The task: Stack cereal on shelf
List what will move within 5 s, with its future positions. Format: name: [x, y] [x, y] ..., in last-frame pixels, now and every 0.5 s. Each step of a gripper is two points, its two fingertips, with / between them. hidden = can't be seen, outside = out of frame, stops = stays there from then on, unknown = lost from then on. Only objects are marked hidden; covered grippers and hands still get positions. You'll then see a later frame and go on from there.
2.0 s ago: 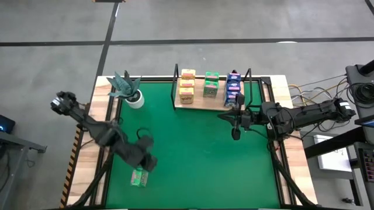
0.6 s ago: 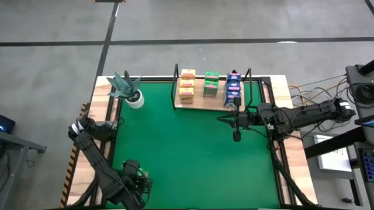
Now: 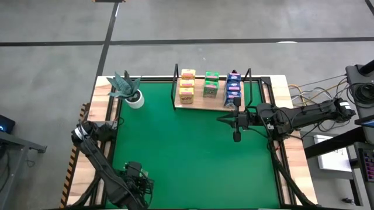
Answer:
green cereal box: [140, 177] [140, 177] [140, 177] [151, 173] [165, 165] [188, 141] [203, 119] [210, 105] [211, 99] stops
robot's left gripper: [131, 177]/[141, 180] [131, 176]/[141, 179] [132, 177]/[140, 179] [133, 177]/[140, 179] [160, 164]/[165, 170] [187, 140]/[187, 148] [204, 117]/[203, 125] [210, 100]/[210, 107] [211, 94]/[211, 101] stops
robot's right gripper: [216, 119]/[216, 119] [216, 119]/[216, 119] [216, 120]/[216, 119] [216, 120]/[216, 119] [221, 123]/[221, 123] [232, 132]/[232, 132] [235, 133]/[235, 133] [235, 133]/[235, 133] [235, 133]/[235, 133] stops

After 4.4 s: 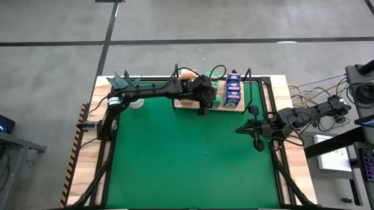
robot's left gripper: [213, 95]/[213, 101] [212, 92]/[212, 99] [211, 91]/[212, 98] [210, 90]/[210, 98] [207, 100]/[206, 108] [205, 103]/[205, 106] [205, 101]/[205, 102] stops

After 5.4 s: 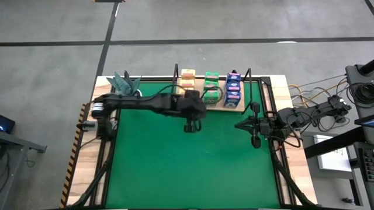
robot's left gripper: [202, 112]/[202, 112] [187, 125]/[187, 125] [167, 122]/[167, 122] [162, 122]/[162, 122] stops
robot's right gripper: [235, 126]/[235, 126] [235, 127]/[235, 127] [235, 126]/[235, 126] [227, 113]/[227, 113] [214, 99]/[214, 99] [200, 99]/[200, 99] [202, 103]/[202, 103] [204, 99]/[204, 99] [204, 97]/[204, 97] [201, 95]/[201, 95] [202, 99]/[202, 99]

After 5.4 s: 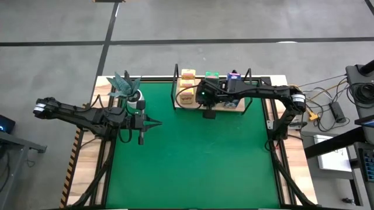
robot's left gripper: [162, 123]/[162, 123] [162, 123]/[162, 123] [162, 123]/[162, 123] [162, 123]/[162, 123] [161, 124]/[161, 124] [154, 122]/[154, 122] [149, 122]/[149, 122] [145, 122]/[145, 122] [147, 122]/[147, 123] [147, 116]/[147, 116] [147, 116]/[147, 116]
robot's right gripper: [202, 100]/[202, 100] [203, 97]/[203, 97] [200, 94]/[200, 94] [206, 93]/[206, 93] [212, 110]/[212, 110] [226, 113]/[226, 113] [235, 115]/[235, 115] [237, 118]/[237, 118] [235, 117]/[235, 117] [236, 114]/[236, 114] [236, 114]/[236, 114]

